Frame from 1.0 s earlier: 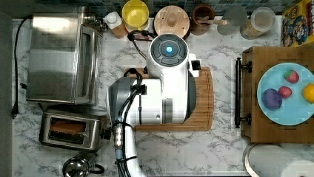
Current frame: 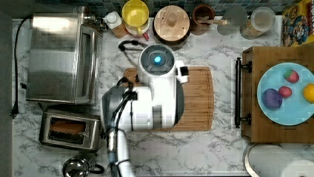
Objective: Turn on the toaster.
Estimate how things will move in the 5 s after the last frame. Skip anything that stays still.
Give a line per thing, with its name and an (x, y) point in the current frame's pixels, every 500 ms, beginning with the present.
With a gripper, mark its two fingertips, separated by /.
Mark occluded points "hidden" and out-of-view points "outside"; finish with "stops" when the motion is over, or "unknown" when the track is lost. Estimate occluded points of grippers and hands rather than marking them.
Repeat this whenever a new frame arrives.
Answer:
gripper: (155, 91)/(151, 88) (128, 115)/(123, 113) (110, 120)/(105, 119) (113, 131)/(108, 130) (114, 139)/(109, 139) (114, 135)/(110, 134) (116, 133)/(112, 132) (116, 133)/(112, 133) (116, 133)/(112, 133) (117, 132)/(113, 131) (124, 131)/(121, 131)

